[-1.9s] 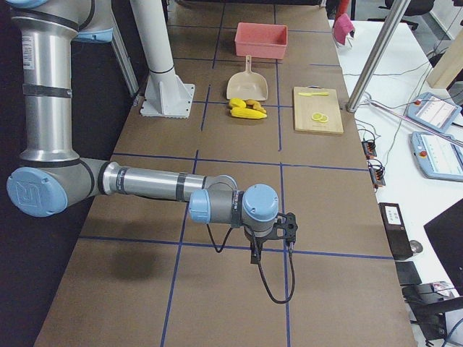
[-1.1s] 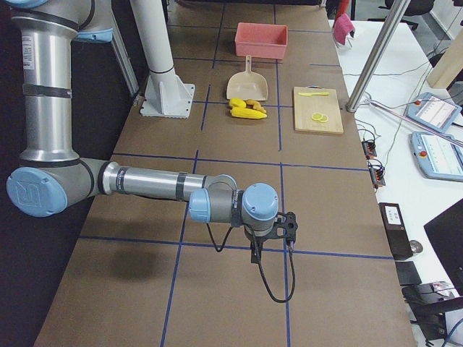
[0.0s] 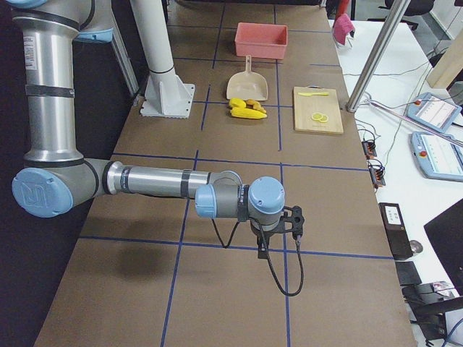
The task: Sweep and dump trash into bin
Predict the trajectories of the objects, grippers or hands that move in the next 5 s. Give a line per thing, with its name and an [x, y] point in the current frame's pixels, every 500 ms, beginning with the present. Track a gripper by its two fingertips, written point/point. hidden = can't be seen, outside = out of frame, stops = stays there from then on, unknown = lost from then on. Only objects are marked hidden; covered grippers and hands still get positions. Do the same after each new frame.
robot's left gripper: outside outside/[266, 2] [276, 9]/[265, 14] [272, 23]/[260, 27] [268, 33]/[254, 35] [265, 39]/[251, 40] [265, 40]/[251, 41] [265, 40]/[251, 41] [266, 40]/[251, 41] [267, 40]/[252, 41] [264, 44]/[250, 45]
robot's right gripper: [263, 224]/[263, 251] [269, 210]/[268, 236] [269, 195]/[268, 220] [261, 184]/[257, 207] [248, 182]/[244, 204] [234, 187]/[230, 207] [229, 177]/[223, 195] [223, 180]/[217, 198] [222, 184]/[216, 202] [219, 191]/[216, 198] [219, 190]/[217, 195]

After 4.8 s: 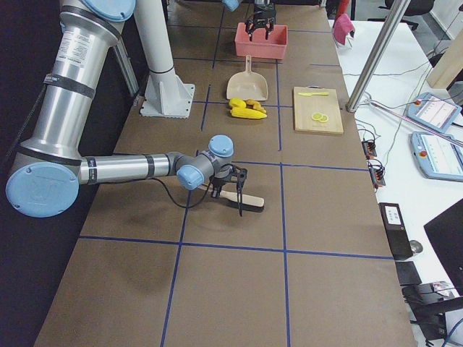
beige hand brush with black bristles: [235, 198] [237, 193] [240, 188] [241, 178] [241, 165] [242, 155] [243, 148] [244, 141] [244, 137] [243, 134] [242, 132]
robot's left gripper: [266, 41]/[252, 42] [261, 50]/[246, 52] [256, 56]/[241, 57] [255, 60]/[241, 60] [259, 62]/[244, 62] [258, 63]/[244, 63] [256, 66]/[242, 66] [256, 68]/[246, 68] [257, 66]/[251, 66] [255, 63]/[250, 64] [254, 63]/[249, 64]
robot's right gripper: [219, 192]/[217, 197] [221, 187]/[219, 192] [223, 182]/[221, 187] [223, 169]/[221, 174] [221, 157]/[220, 162] [224, 146]/[222, 151] [229, 135]/[227, 140] [229, 133]/[227, 137] [229, 131]/[227, 135] [229, 129]/[227, 134] [225, 126]/[223, 130]

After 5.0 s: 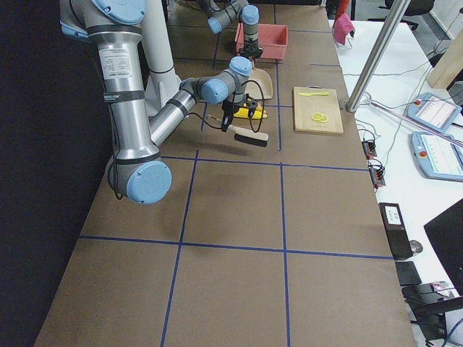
beige hand brush with black bristles: [242, 132] [240, 129] [238, 125] [237, 121] [239, 114] [241, 105] [243, 97] [245, 92] [247, 92] [250, 92] [255, 92]
yellow corn cob: [248, 114] [248, 114] [248, 114] [248, 113] [249, 112] [251, 104] [251, 96] [251, 91] stops
yellow lemon-like toy food: [237, 103] [237, 103] [237, 103] [237, 103] [238, 103] [240, 97] [242, 89] [243, 84] stops
tan ginger root: [255, 106] [255, 106] [255, 106] [256, 106] [257, 105] [263, 99] [262, 92] [260, 87] stops
robot's left gripper: [254, 63]/[249, 63] [253, 65]/[248, 65] [251, 66]/[246, 66] [252, 66]/[246, 66] [252, 66]/[247, 66] [251, 67]/[246, 67] [252, 67]/[246, 68] [251, 68]/[246, 68] [251, 69]/[245, 70] [254, 75]/[249, 76] [253, 75]/[248, 75]
robot's right gripper: [225, 127]/[224, 131] [221, 122]/[220, 125] [223, 120]/[221, 124] [222, 118]/[222, 121] [225, 112]/[224, 115] [227, 103]/[226, 106] [230, 95]/[229, 98] [230, 89]/[229, 92] [231, 89]/[231, 92] [235, 90]/[234, 93] [240, 86]/[239, 89]

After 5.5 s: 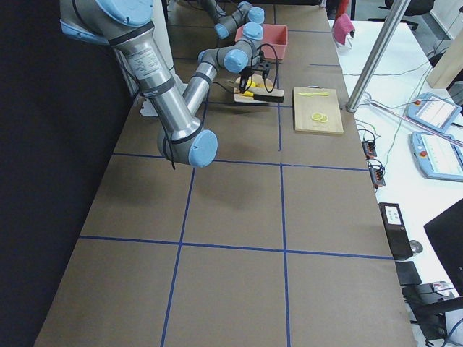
beige hand brush with black bristles: [260, 92] [257, 99] [254, 106] [253, 121] [252, 139] [251, 150] [247, 161] [242, 171] [238, 179] stops
beige dustpan: [254, 84] [259, 74] [264, 64] [265, 47] [267, 27] [273, 11] [274, 2] [272, 1] [269, 1] [266, 1] [264, 2]
yellow corn cob: [255, 92] [261, 81] [266, 71] [268, 53] [269, 32] [275, 14] [276, 4] [272, 3] [268, 6] [264, 23] [260, 41]
yellow lemon-like toy food: [249, 85] [252, 74] [256, 64] [256, 47] [257, 26] [262, 9] [265, 1] hidden hidden hidden [260, 20]
tan ginger root: [265, 87] [270, 77] [275, 67] [277, 50] [278, 28] [283, 11] [286, 1] hidden hidden hidden hidden
robot's left gripper: [254, 72]/[249, 72] [258, 69]/[252, 69] [259, 59]/[254, 59] [257, 39]/[252, 40] [255, 16]/[250, 17] [257, 1]/[253, 2] outside outside outside outside outside
robot's right gripper: [243, 89]/[242, 93] [242, 95]/[241, 99] [235, 103]/[235, 107] [235, 119]/[234, 123] [232, 143]/[232, 147] [229, 155]/[229, 159] [227, 157]/[228, 162] [226, 166]/[225, 171] [218, 177]/[218, 182] stops

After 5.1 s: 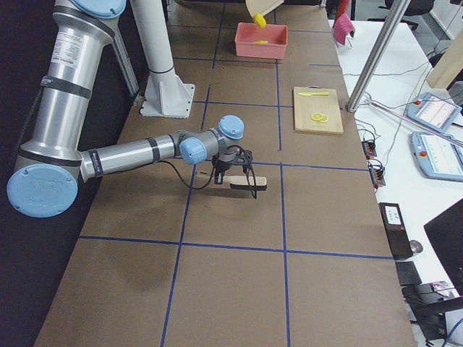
beige hand brush with black bristles: [236, 181] [235, 184] [235, 187] [234, 190] stops
beige dustpan: [263, 2] [263, 2] [263, 2] [264, 2] [265, 2] [269, 2] [273, 2] [275, 3] [271, 23] [266, 47] [260, 64]
yellow lemon-like toy food: [260, 20] [261, 39] stops
robot's left gripper: outside outside outside outside outside outside outside outside [258, 5]/[252, 7] [259, 33]/[253, 34] [266, 51]/[260, 52]
robot's right gripper: [217, 178]/[217, 183] [217, 180]/[216, 186] [214, 186]/[213, 191] [213, 186]/[213, 191] [216, 188]/[215, 194] [216, 189]/[215, 194] [216, 187]/[214, 196] [220, 179]/[217, 197] [233, 171]/[229, 190] [245, 164]/[241, 184] [255, 156]/[251, 177]

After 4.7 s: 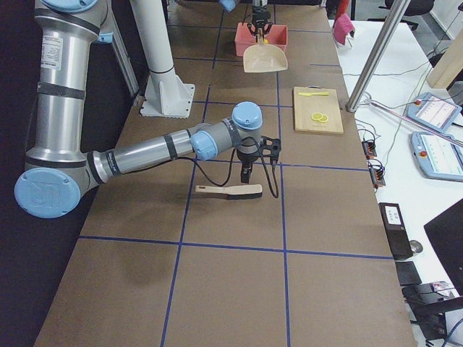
beige dustpan: [264, 56] [258, 68] [252, 80] stops
robot's left gripper: [263, 42]/[257, 42] [263, 56]/[257, 57] [258, 66]/[252, 66] [257, 68]/[252, 68] [258, 67]/[253, 68] [259, 65]/[250, 65] [260, 53]/[245, 54] [267, 28]/[252, 33] [264, 24]/[251, 29] [271, 11]/[262, 19] [269, 1]/[265, 10]
robot's right gripper: [250, 160]/[246, 181] [256, 154]/[253, 175] [257, 153]/[253, 174] [258, 154]/[255, 175] [259, 155]/[256, 176] [259, 155]/[256, 176] [260, 154]/[256, 175] [262, 155]/[258, 176] [262, 164]/[259, 186] [256, 177]/[257, 201] [248, 195]/[249, 220]

